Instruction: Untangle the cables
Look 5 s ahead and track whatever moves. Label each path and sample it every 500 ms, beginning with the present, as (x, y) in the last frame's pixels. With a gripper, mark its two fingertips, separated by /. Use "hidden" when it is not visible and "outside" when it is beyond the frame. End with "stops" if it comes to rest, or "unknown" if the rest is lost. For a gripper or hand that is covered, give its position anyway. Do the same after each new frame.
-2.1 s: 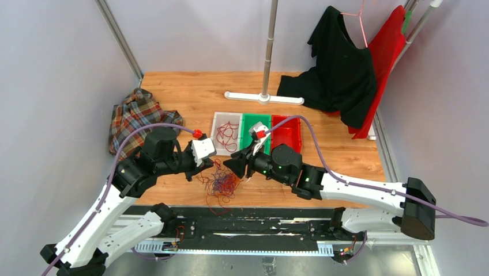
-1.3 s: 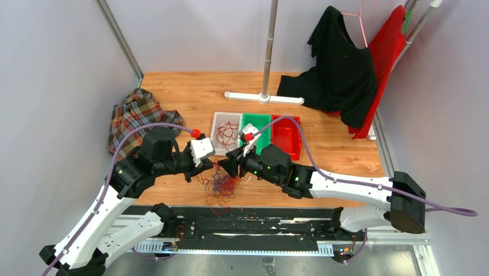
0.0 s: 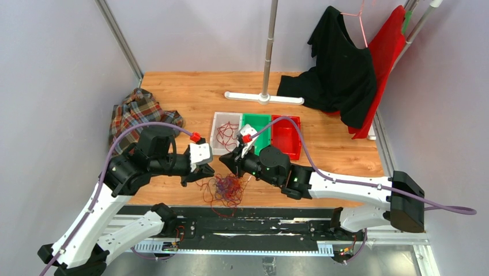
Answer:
red cable: (222, 192) (223, 194) (223, 195) (222, 196) (225, 193) (233, 185) (231, 187) (229, 186) (228, 185) stops
purple cable: (226, 187) (227, 188) (228, 190) (228, 191) (230, 189) (240, 184) (238, 182) (241, 180) (242, 183) (235, 184) (233, 185)
orange cable: (228, 188) (229, 189) (229, 191) (229, 192) (231, 189) (239, 179) (238, 179) (239, 176) (238, 179) (230, 179) (227, 182)
robot's left gripper: (215, 173)/(215, 174) (213, 169)/(214, 176) (217, 173)/(215, 189) (223, 188)/(222, 192) (232, 174)/(232, 174) (233, 166)/(233, 166) (233, 170)/(233, 170) (230, 169)/(230, 169) (226, 165)/(226, 165) stops
robot's right gripper: (219, 158)/(220, 157) (226, 162)/(227, 160) (238, 177)/(242, 173) (248, 181)/(251, 179) (245, 182)/(252, 176) (238, 165)/(246, 158) (234, 160)/(243, 153) (242, 157)/(243, 157) (244, 166)/(245, 165) (240, 169)/(241, 168) (235, 167)/(240, 162)

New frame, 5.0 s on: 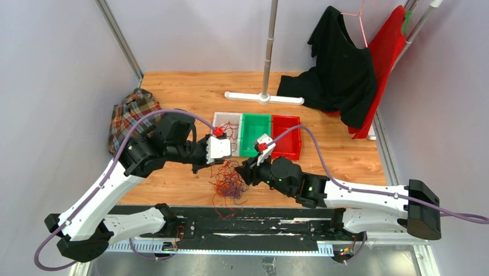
red cable: (226, 184) (224, 182) (215, 160) (211, 161) (204, 164) (198, 162) (198, 166) (203, 169) (207, 163) (202, 158) (205, 158)
purple cable: (233, 186) (238, 180) (235, 162) (255, 164) (269, 169) (264, 171) (256, 177) stops
orange cable: (227, 182) (227, 183) (221, 167) (220, 168) (223, 178) stops
robot's left gripper: (224, 162)/(224, 162) (220, 157)/(220, 157) (197, 136)/(197, 136) (187, 145)/(187, 145) (181, 153)/(181, 153) (193, 131)/(193, 131) (198, 135)/(198, 135) (200, 139)/(200, 139) (199, 140)/(199, 140) (193, 130)/(193, 130) (194, 131)/(194, 131)
robot's right gripper: (235, 167)/(241, 162) (247, 155)/(247, 155) (292, 150)/(292, 150) (329, 143)/(329, 143) (356, 135)/(357, 135) (290, 146)/(297, 144) (224, 161)/(235, 148) (206, 152)/(217, 138) (211, 142)/(211, 142) (242, 150)/(242, 150) (249, 153)/(249, 153)

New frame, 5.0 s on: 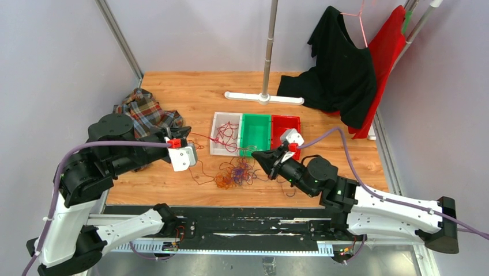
red cable: (205, 156) (206, 173) (205, 175) (203, 177) (203, 175) (205, 173) (205, 169) (203, 166) (205, 165) (210, 168) (218, 174)
robot's left gripper: (192, 128)/(192, 128) (202, 143)/(202, 143) (202, 144)/(202, 144) (200, 140)/(200, 140) (198, 139)/(198, 139) (198, 139)/(198, 139) (197, 139)/(197, 139) (197, 141)/(197, 141) (200, 143)/(200, 143) (201, 143)/(201, 143) (199, 129)/(202, 156)
robot's right gripper: (252, 152)/(252, 152) (232, 155)/(233, 155) (219, 154)/(220, 153) (210, 161)/(211, 159) (214, 161)/(218, 154) (208, 161)/(218, 144) (203, 151)/(208, 144) (209, 145)/(210, 143) (208, 145)/(213, 140) (212, 146)/(212, 146) (212, 151)/(212, 151)

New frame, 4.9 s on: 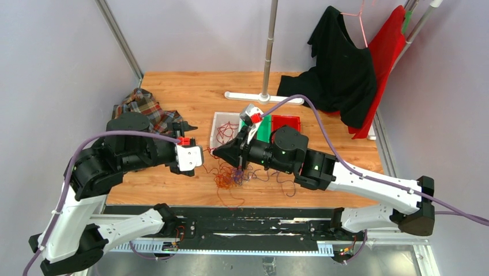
red cable: (222, 175) (202, 174) (203, 176) (203, 179) (204, 178) (206, 171) (208, 165) (203, 165) (209, 154) (228, 135) (227, 133)
robot's left gripper: (199, 128)/(202, 155) (199, 141)/(200, 159) (201, 156)/(200, 164) (199, 158)/(199, 160) (198, 154)/(198, 154) (193, 148)/(193, 148) (192, 138)/(192, 138) (187, 130)/(187, 130) (200, 120)/(200, 120) (225, 87)/(225, 87) (217, 69)/(217, 69)
robot's right gripper: (213, 151)/(213, 151) (205, 152)/(205, 152) (200, 154)/(201, 154) (197, 159)/(198, 159) (192, 155)/(192, 155) (212, 154)/(213, 154) (218, 153)/(220, 152) (223, 156)/(230, 151) (227, 146)/(239, 138) (261, 135)/(275, 131) (267, 135)/(281, 131)

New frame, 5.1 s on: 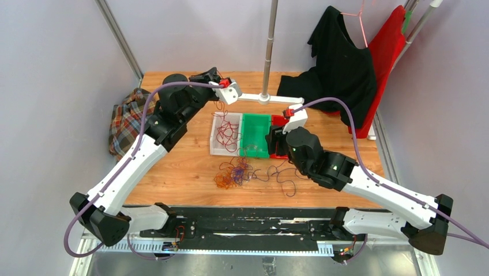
red cable: (227, 132) (227, 136) (228, 140) (228, 145) (228, 147) (228, 142) (229, 145) (229, 146) (229, 143) stops
robot's left gripper: (216, 69)/(216, 69) (218, 80)/(218, 80) (226, 90)/(226, 90) (225, 100)/(225, 100) (227, 123)/(227, 123) (222, 108)/(226, 120) (226, 124)/(225, 142) (235, 141)/(233, 151) (226, 119)/(226, 119) (224, 117)/(228, 126) (214, 96)/(224, 115)
robot's right gripper: (267, 135)/(281, 132) (268, 138)/(281, 134) (268, 139)/(281, 136) (270, 138)/(283, 136) (273, 141)/(285, 139) (272, 144)/(284, 142) (271, 146)/(283, 144) (273, 146)/(283, 145) (272, 147)/(276, 146) (251, 157)/(257, 155) (243, 174)/(246, 173)

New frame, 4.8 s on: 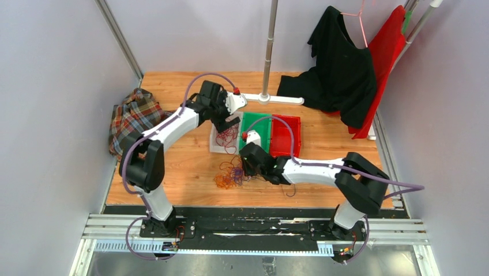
red cable: (228, 143) (228, 140) (228, 141) (228, 141) (228, 138) (228, 134) (228, 133) (228, 131) (229, 129) stops
red cable: (225, 135) (225, 134) (226, 135) (226, 134) (227, 132) (227, 130) (227, 130) (227, 129) (228, 128) stops
robot's left gripper: (220, 108)/(229, 126) (203, 102)/(214, 121) (207, 129)/(215, 148) (224, 131)/(229, 151) (229, 134)/(233, 147) (232, 141)/(232, 141) (232, 128)/(232, 128) (231, 128)/(232, 131) (230, 113)/(234, 130) (219, 132)/(224, 150) (228, 160)/(229, 177)
robot's right gripper: (243, 167)/(248, 165) (253, 183)/(257, 181) (241, 157)/(250, 154) (245, 171)/(250, 169) (251, 175)/(257, 173) (252, 174)/(257, 172) (257, 159)/(264, 158) (260, 158)/(265, 157) (262, 157)/(269, 155) (264, 160)/(274, 157) (269, 165)/(277, 162)

